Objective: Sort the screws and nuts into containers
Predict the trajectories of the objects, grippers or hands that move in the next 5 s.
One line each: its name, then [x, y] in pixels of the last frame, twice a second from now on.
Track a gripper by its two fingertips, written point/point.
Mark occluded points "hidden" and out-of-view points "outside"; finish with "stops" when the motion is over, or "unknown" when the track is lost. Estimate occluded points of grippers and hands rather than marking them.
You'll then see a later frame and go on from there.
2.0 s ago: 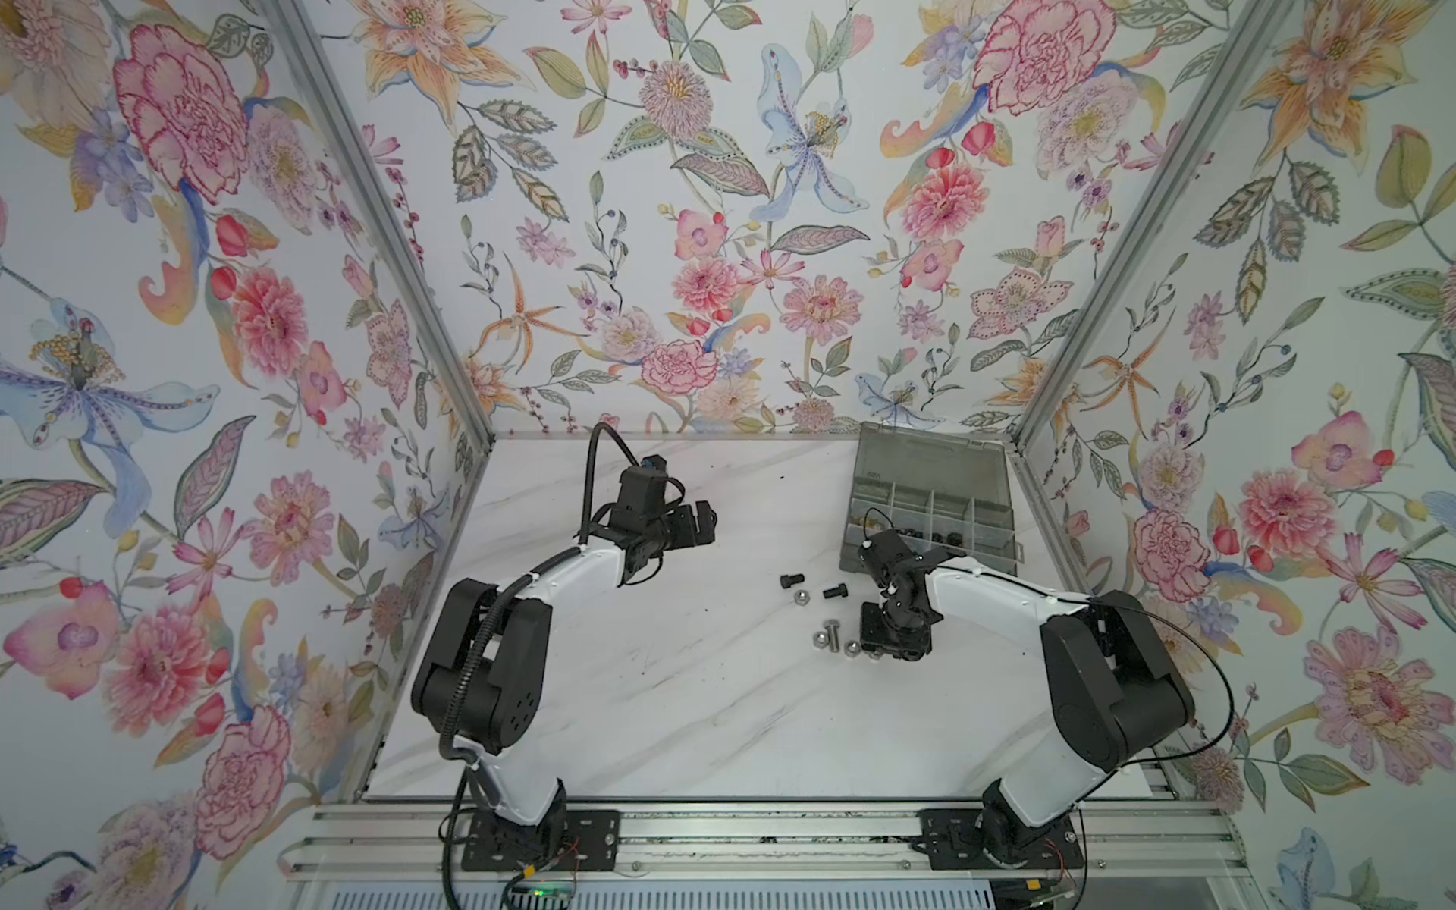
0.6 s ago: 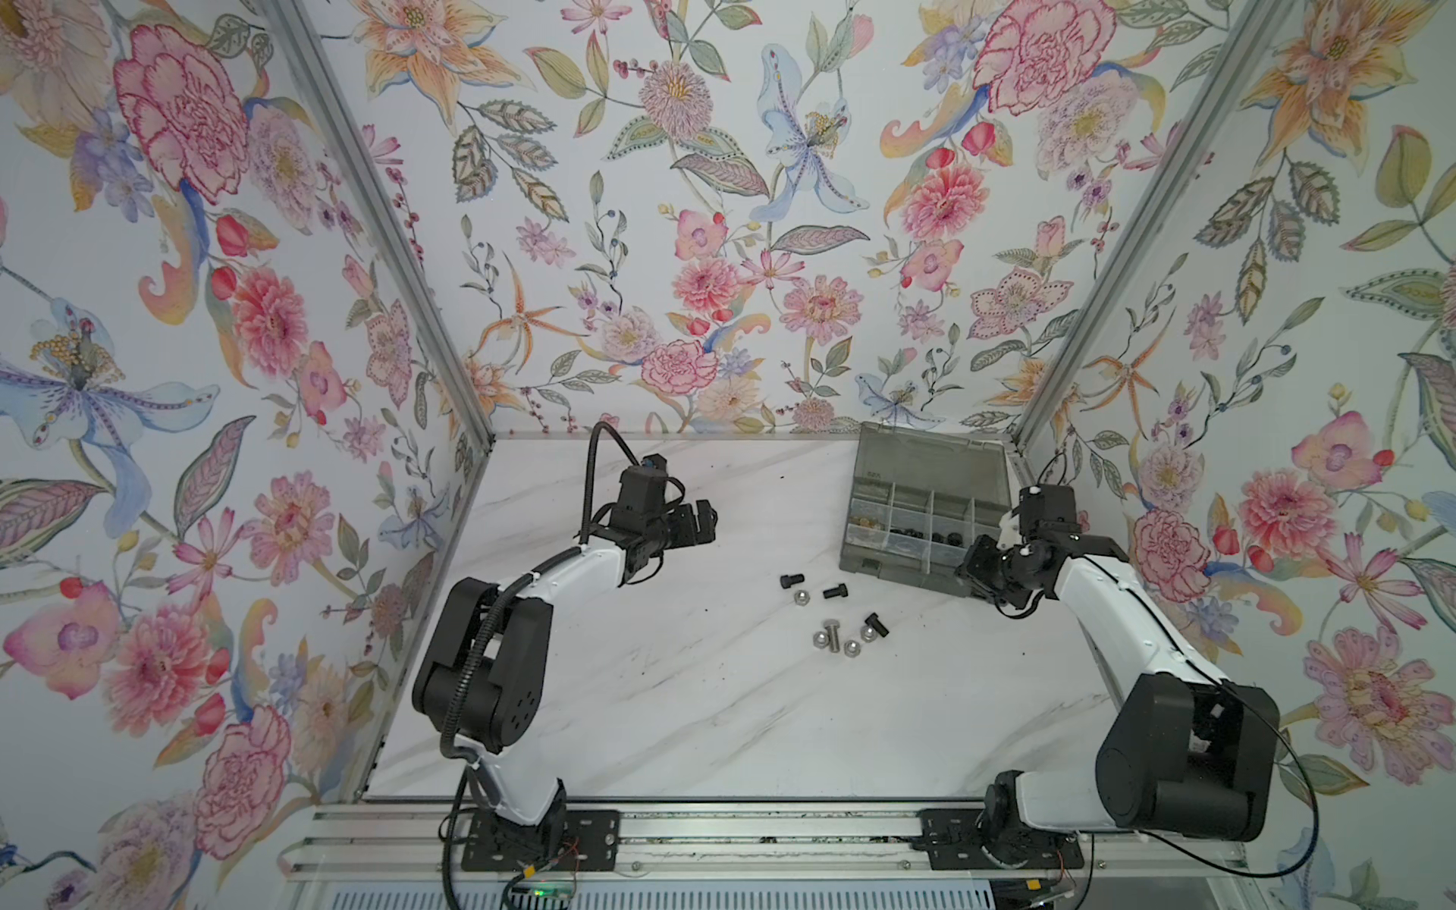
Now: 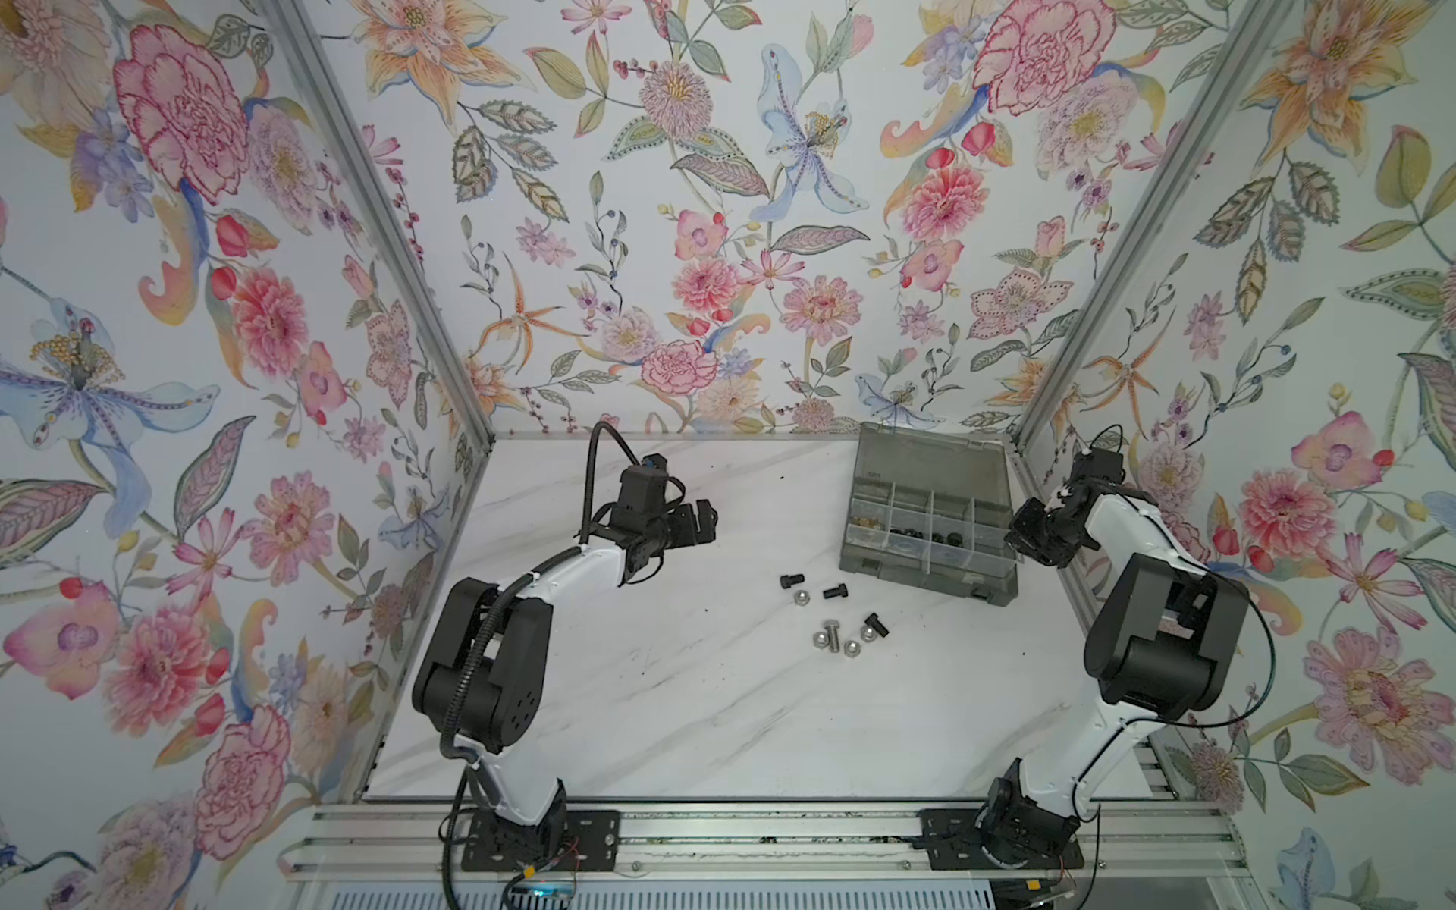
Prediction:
silver nut: [867, 632] [867, 632] [867, 632] [867, 632] [867, 632] [867, 632] [867, 632] [867, 632] hidden hidden [1003, 541]
robot's right gripper: [1007, 538]/[1017, 546] [997, 534]/[1008, 541] [986, 532]/[1007, 544] [929, 514]/[955, 522] [848, 610]/[876, 615] [851, 629]/[879, 635] [855, 633]/[881, 638] [860, 634]/[871, 636] [871, 600]/[882, 603] [984, 545]/[993, 551] [1000, 535]/[1010, 541]

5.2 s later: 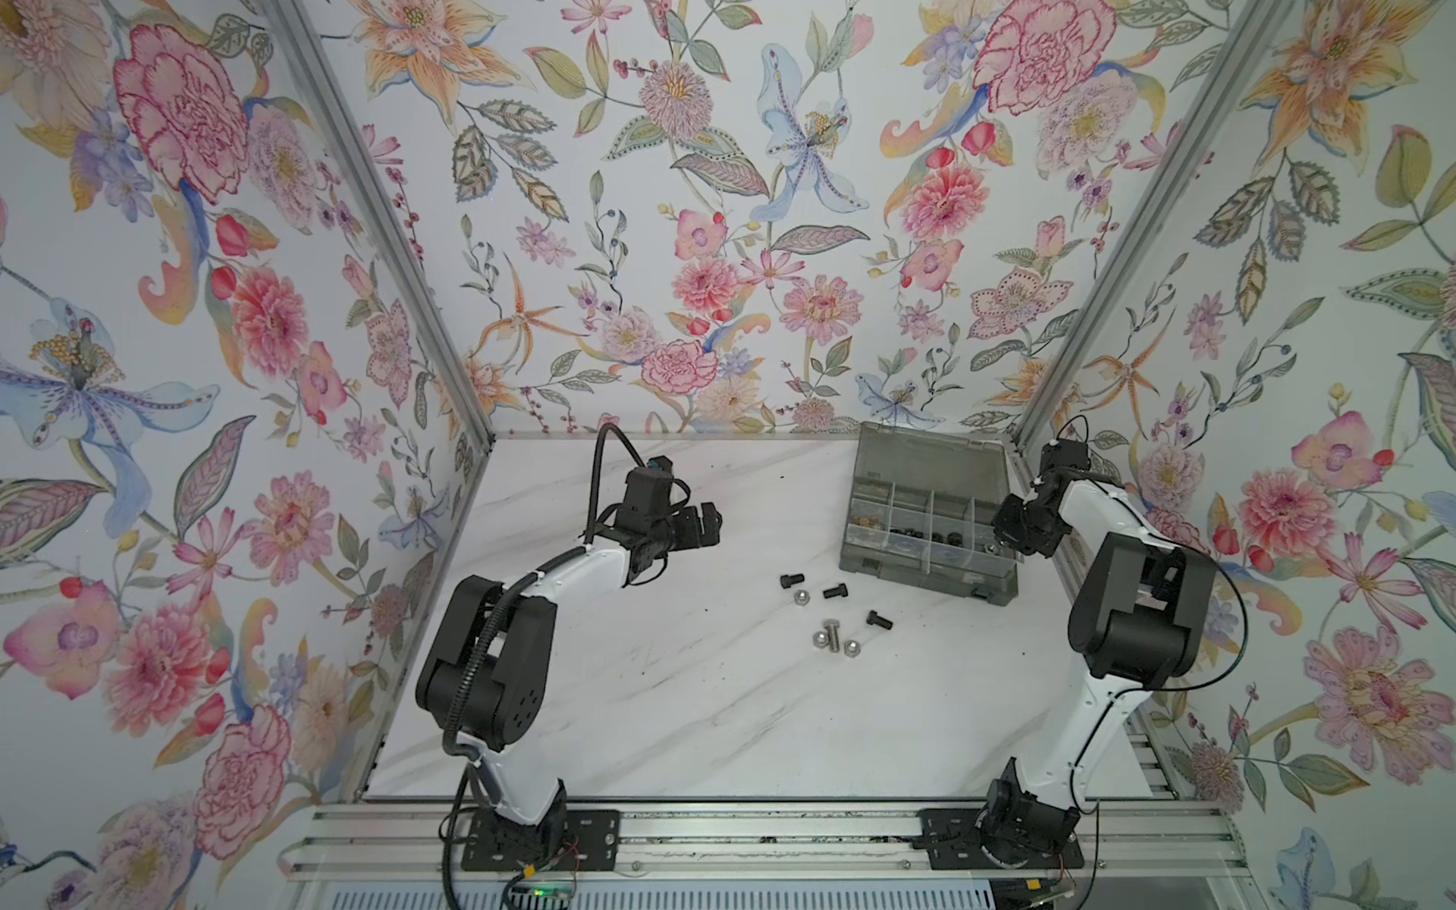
robot's right gripper: [998, 537]/[1008, 543] [990, 534]/[1006, 544] [948, 517]/[974, 527] [857, 615]/[885, 619] [842, 645]/[869, 648] [841, 646]/[865, 649] [844, 647]/[860, 648] [846, 646]/[859, 647] [921, 556]/[932, 560] [999, 532]/[1010, 538] [993, 542]/[1004, 547]

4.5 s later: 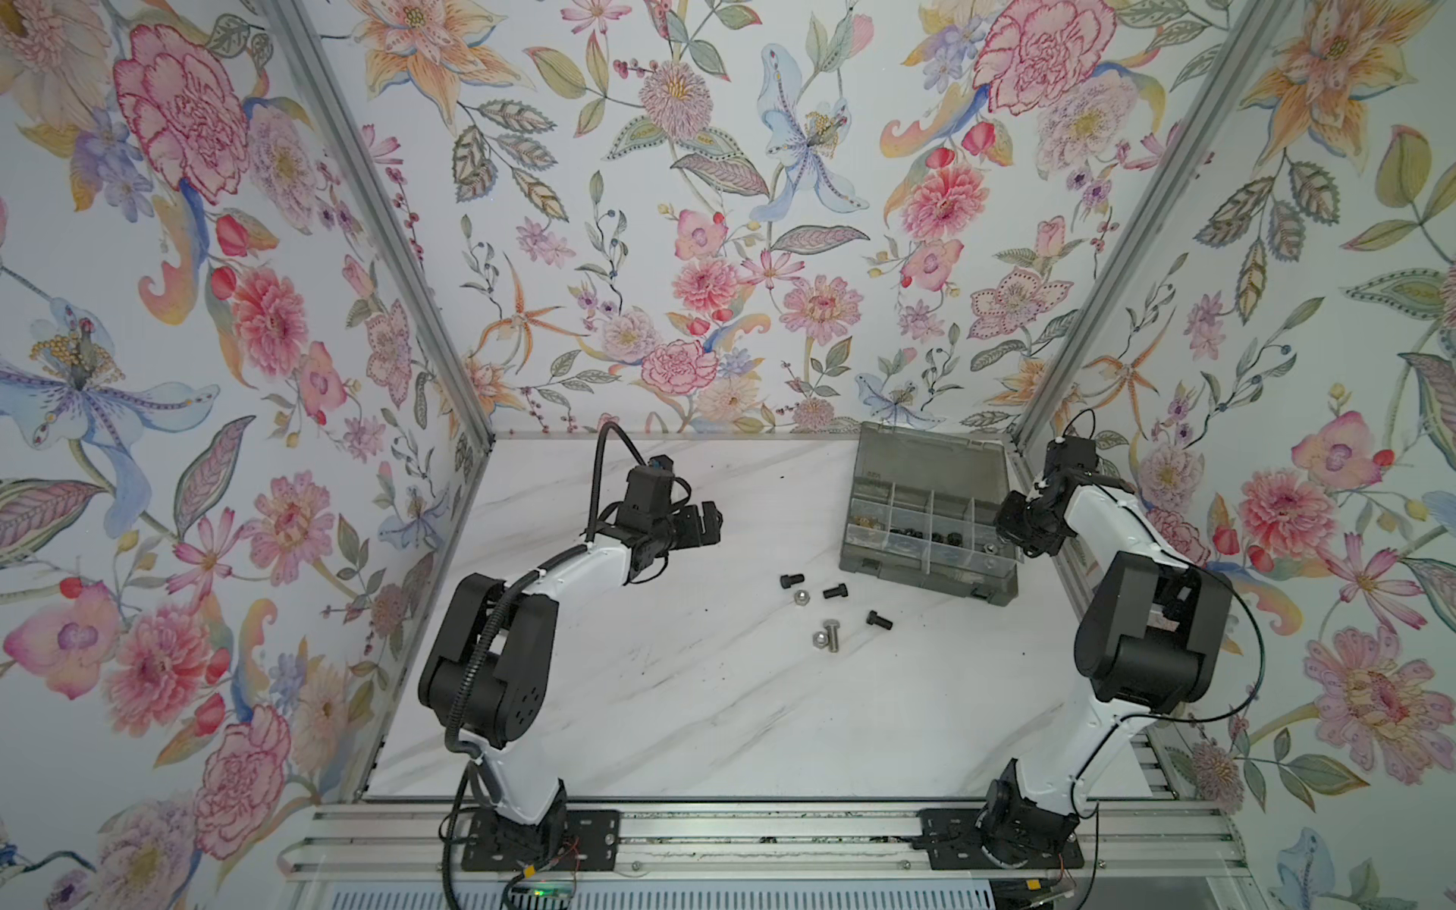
robot's right gripper: [999, 532]/[1010, 538] [993, 542]/[1004, 547] [977, 525]/[1000, 535] [856, 566]/[881, 571] [797, 599]/[821, 602] [783, 584]/[807, 583] [790, 593]/[813, 590] [786, 608]/[807, 603] [786, 605]/[805, 600] [792, 601]/[800, 599] [857, 545]/[867, 546]

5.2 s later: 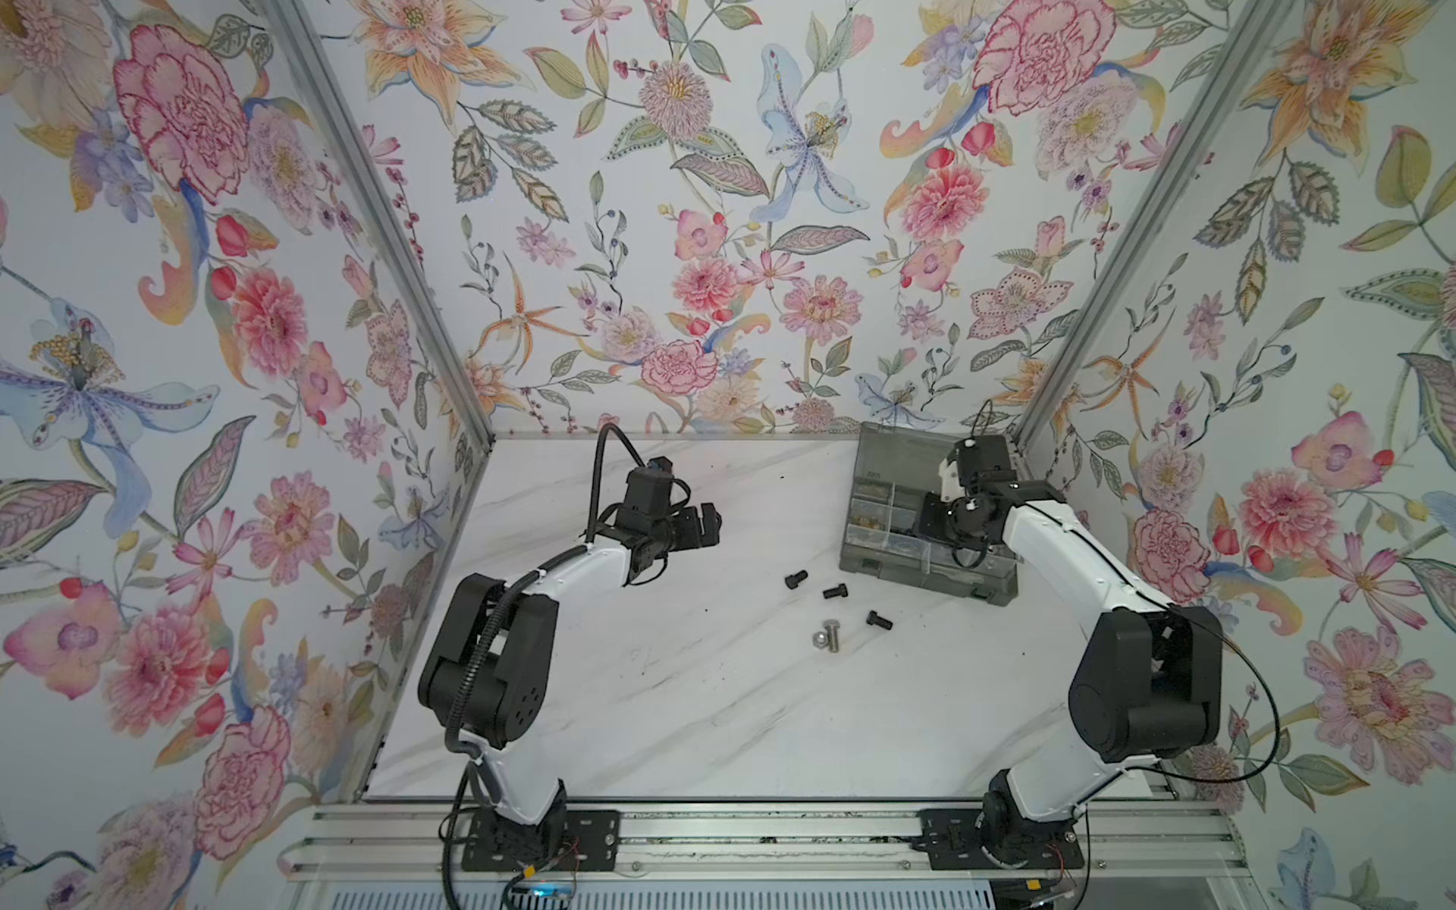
robot's right gripper: [915, 528]/[925, 531] [1003, 536]/[1013, 541] [998, 537]/[1008, 541] [994, 532]/[1011, 540] [924, 519]/[947, 527] [809, 609]/[833, 611] [800, 632]/[823, 633] [812, 635]/[836, 638] [812, 637]/[830, 639] [814, 632]/[827, 633] [822, 628]/[827, 628]

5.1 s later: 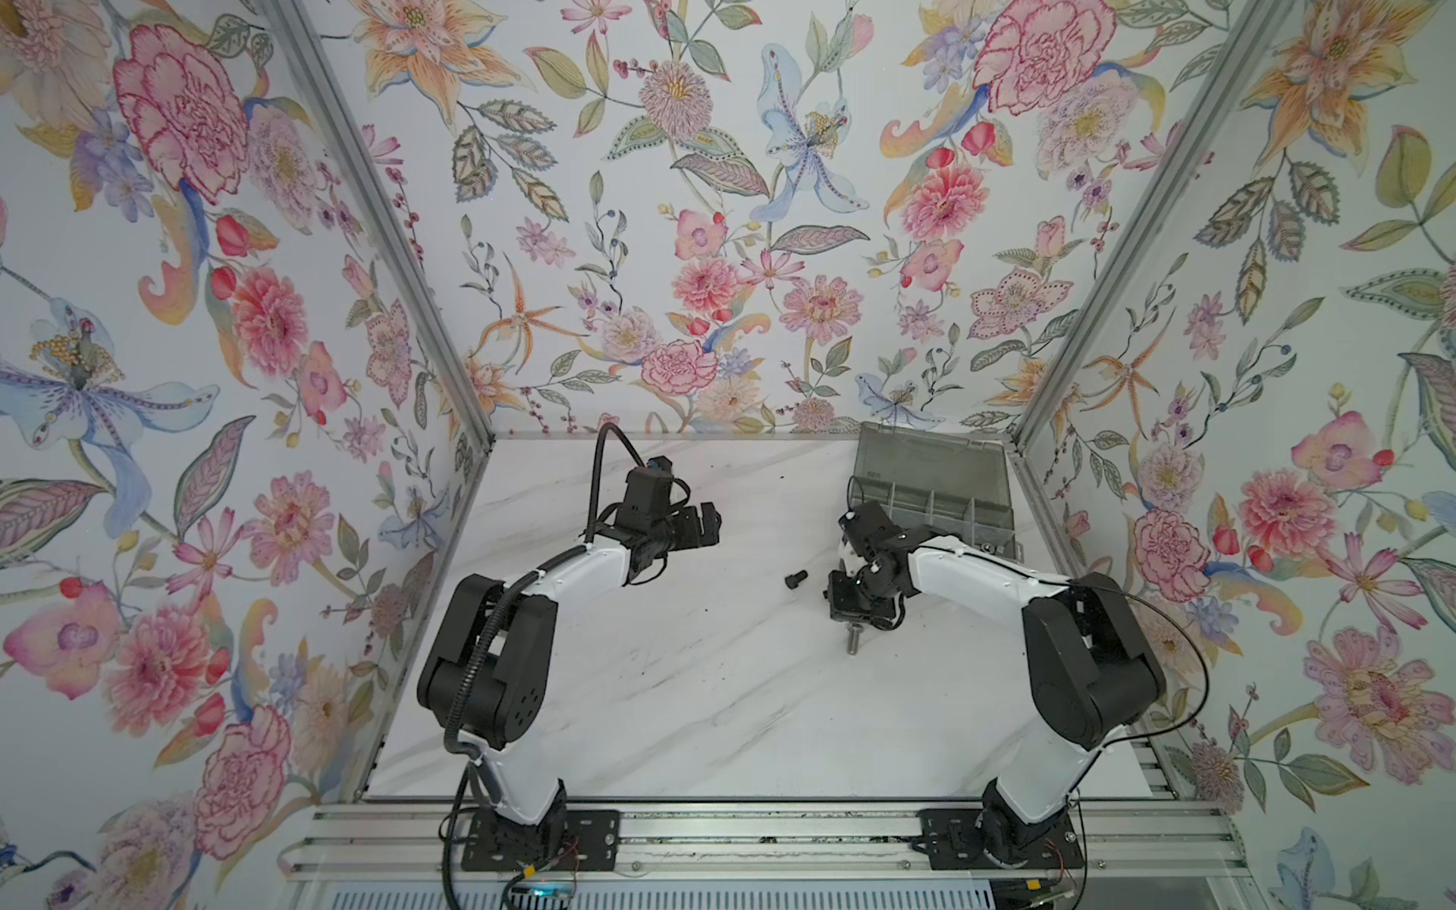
robot's left gripper: [671, 527]/[720, 520] [672, 526]/[720, 518] [672, 526]/[720, 518] [672, 526]/[720, 518] [672, 526]/[720, 518] [672, 524]/[720, 516] [672, 523]/[720, 516] [672, 524]/[720, 517] [690, 533]/[738, 538] [744, 547]/[786, 569] [767, 560]/[799, 582]
robot's right gripper: [834, 614]/[839, 615] [968, 538]/[972, 540] [1001, 541]/[1005, 543] [995, 535]/[1009, 544] [971, 517]/[993, 528] [857, 572]/[882, 578] [830, 590]/[856, 594] [799, 562]/[830, 568] [784, 567]/[814, 577] [864, 548]/[895, 565] [891, 551]/[923, 569]

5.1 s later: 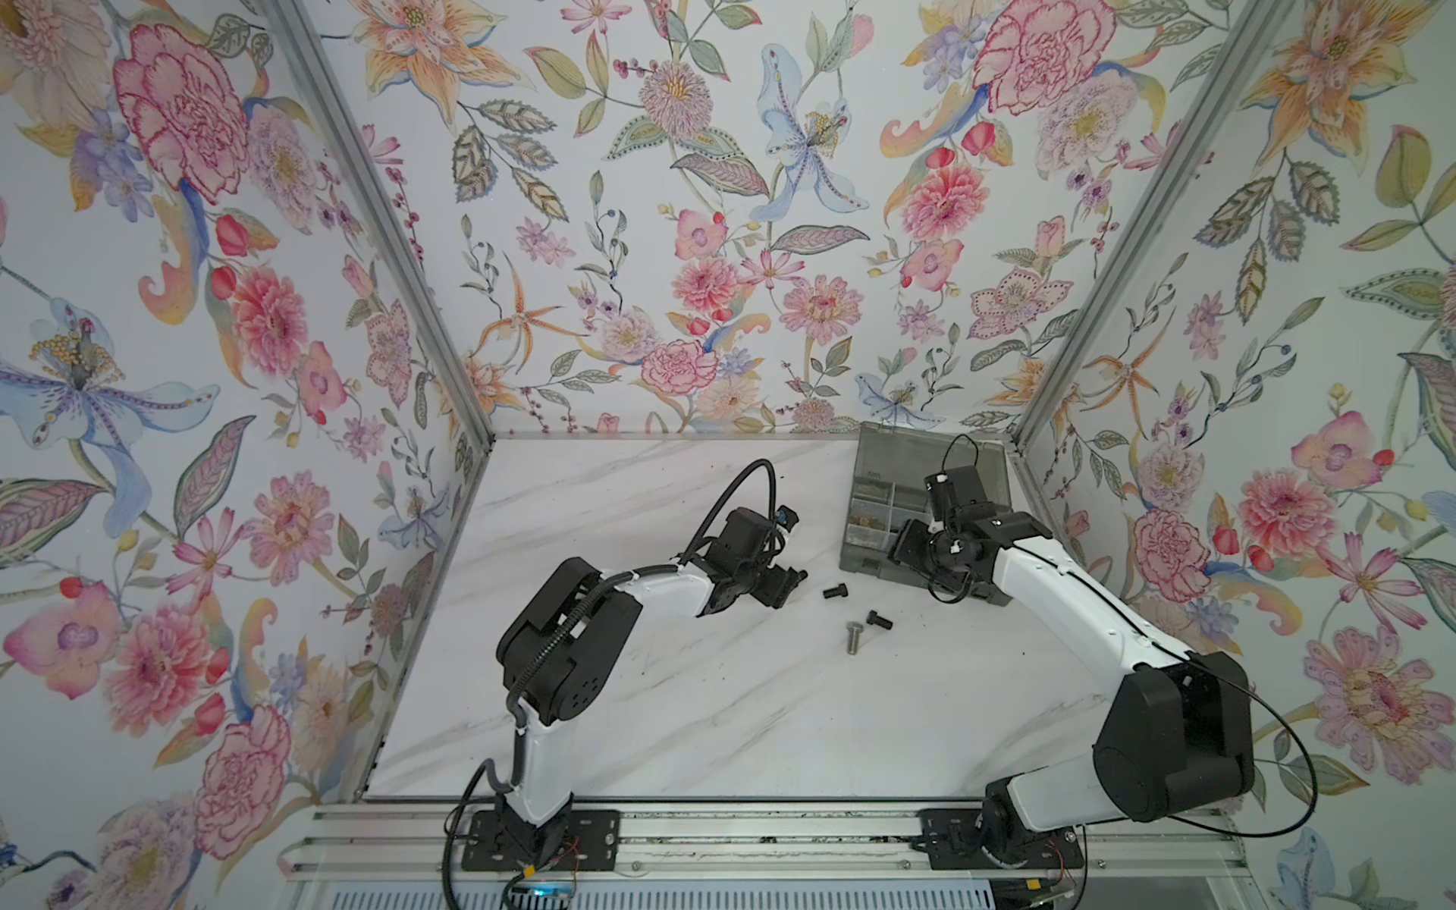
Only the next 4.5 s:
black bolt: [796, 578] [796, 578] [796, 578] [796, 578] [796, 576] [814, 550] [860, 502] [880, 515] [880, 535] hidden
robot's left gripper: [768, 560]/[799, 582] [772, 567]/[800, 587] [777, 565]/[804, 584] [779, 572]/[799, 586] [784, 574]/[794, 582] [790, 564]/[800, 572] [858, 477]/[868, 486] [872, 510]/[881, 517] [876, 534]/[885, 541] [865, 539]/[876, 547]
robot's right gripper: [891, 552]/[923, 570] [893, 552]/[925, 570] [894, 555]/[926, 573] [895, 556]/[927, 574] [900, 554]/[933, 572] [923, 552]/[955, 573] [944, 555]/[975, 578] stops

